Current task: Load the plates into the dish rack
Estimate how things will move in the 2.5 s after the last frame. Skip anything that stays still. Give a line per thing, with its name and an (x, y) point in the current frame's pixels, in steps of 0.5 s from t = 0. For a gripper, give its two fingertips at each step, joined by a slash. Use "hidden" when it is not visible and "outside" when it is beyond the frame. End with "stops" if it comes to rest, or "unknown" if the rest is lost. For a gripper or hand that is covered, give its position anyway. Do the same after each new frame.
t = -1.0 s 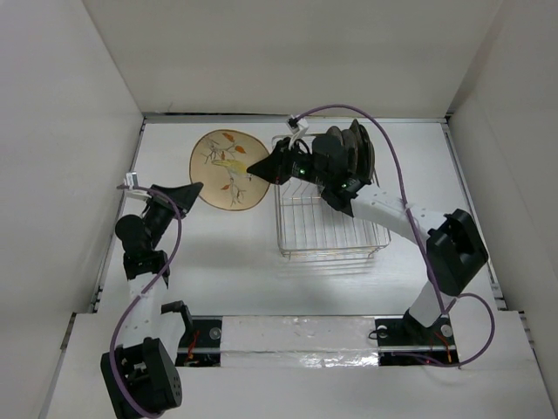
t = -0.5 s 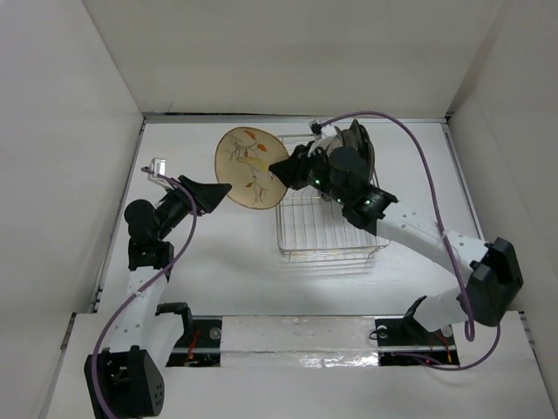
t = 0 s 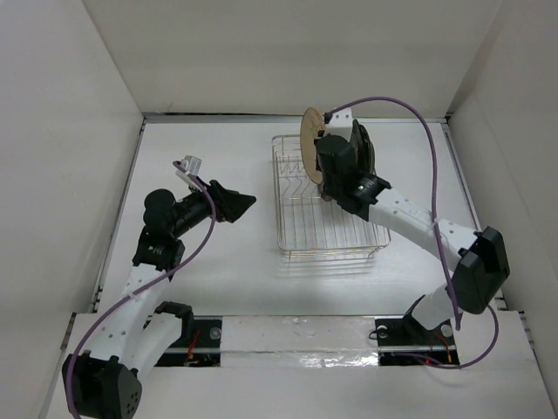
beige plate with bird pattern: (313, 146) (313, 151) (311, 161) (311, 166) stops
robot's left gripper: (239, 192)/(254, 197) (237, 191)/(256, 200) (234, 191)/(254, 199) (231, 189)/(252, 196) (225, 187)/(247, 192) (216, 182)/(241, 185)
robot's right gripper: (327, 144)/(332, 144) (325, 145)/(330, 145) (318, 158)/(323, 158) (315, 167)/(320, 167) (307, 154)/(338, 157) (378, 165)/(403, 170)

